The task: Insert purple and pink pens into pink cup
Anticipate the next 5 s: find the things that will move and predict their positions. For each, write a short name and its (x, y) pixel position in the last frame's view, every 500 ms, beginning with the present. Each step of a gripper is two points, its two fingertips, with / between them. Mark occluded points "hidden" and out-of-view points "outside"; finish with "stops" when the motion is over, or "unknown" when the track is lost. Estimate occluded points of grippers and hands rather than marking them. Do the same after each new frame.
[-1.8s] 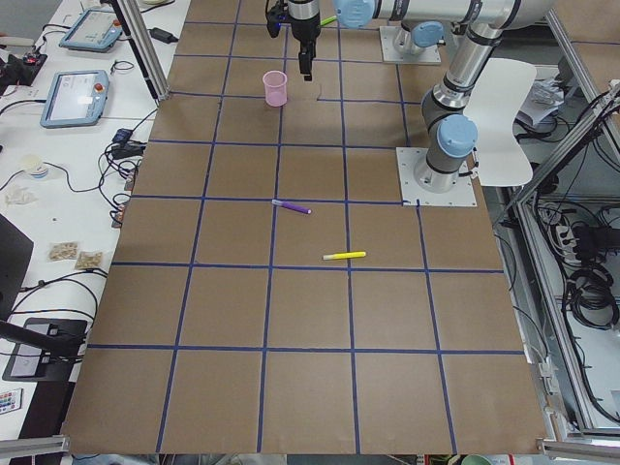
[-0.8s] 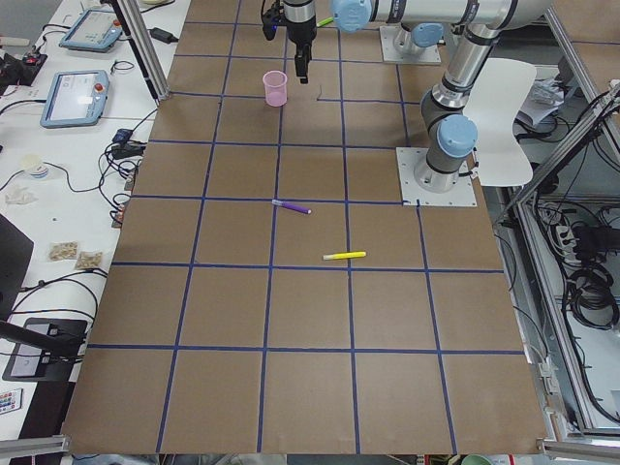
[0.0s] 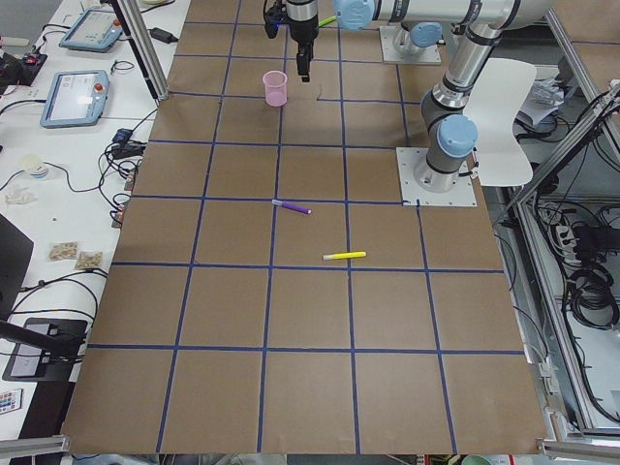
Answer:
robot's left gripper: (306, 82)/(310, 60) (299, 103)/(300, 80) (296, 145)/(296, 119) (293, 173)/(300, 148) (290, 191)/(302, 168) (292, 200)/(305, 179) (295, 205)/(309, 185) (296, 212)/(309, 192) (297, 216)/(310, 196) (299, 218)/(311, 200) (302, 217)/(311, 204)
robot's right gripper: outside outside outside outside outside outside (307, 2)/(290, 2) (306, 5)/(291, 4) (303, 6)/(293, 6) stops

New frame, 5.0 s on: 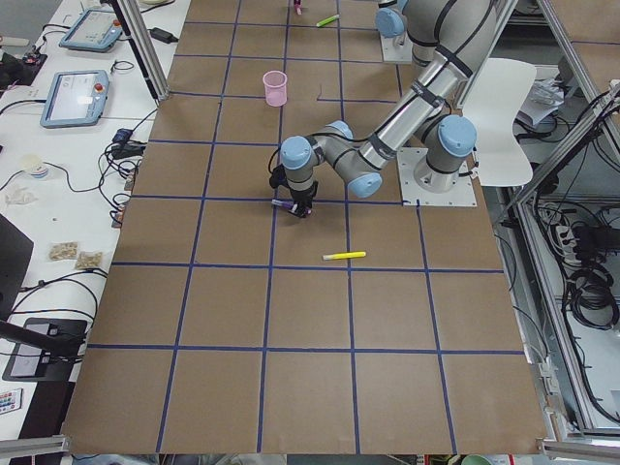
purple pen: (292, 206) (283, 206) (274, 205) (265, 194) (256, 175) (250, 159) (250, 148) (250, 137) (252, 121) (259, 104) (273, 87)
pink pen: (297, 5) hidden hidden hidden hidden hidden hidden (277, 82) stops
robot's left gripper: (302, 217)/(311, 204) (303, 214)/(306, 211) (288, 217)/(291, 213) (277, 207)/(280, 204) (264, 188)/(268, 185) (258, 169)/(262, 167) (257, 163)/(261, 162) (255, 150)/(260, 149) (255, 130)/(260, 130) (259, 108)/(264, 109) (274, 92)/(279, 93)
robot's right gripper: (299, 4)/(296, 4) outside outside (272, 6)/(267, 5) (273, 36)/(269, 35) (275, 55)/(270, 54) (278, 66)/(274, 65) (283, 63)/(266, 58) (276, 42)/(259, 35) (274, 10)/(258, 1) outside

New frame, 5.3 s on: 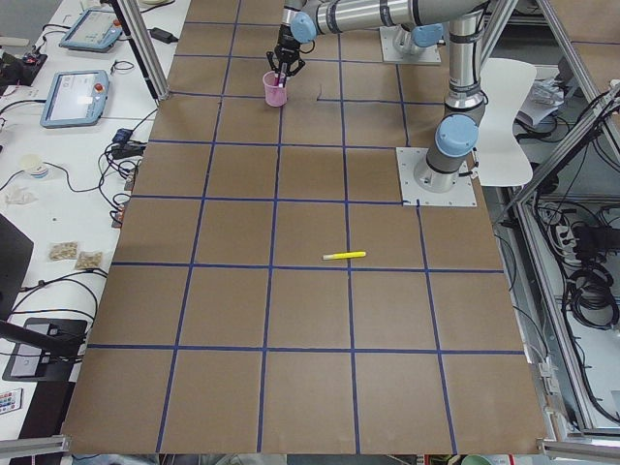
robot's left gripper: (278, 88)/(283, 89) (273, 80)/(277, 81) (271, 84)/(276, 86) (274, 84)/(278, 85) (272, 80)/(285, 85) (268, 69)/(288, 77) (258, 72)/(282, 80) (239, 87)/(264, 90) (254, 94)/(269, 83) (279, 94)/(280, 74) (286, 99)/(284, 79)

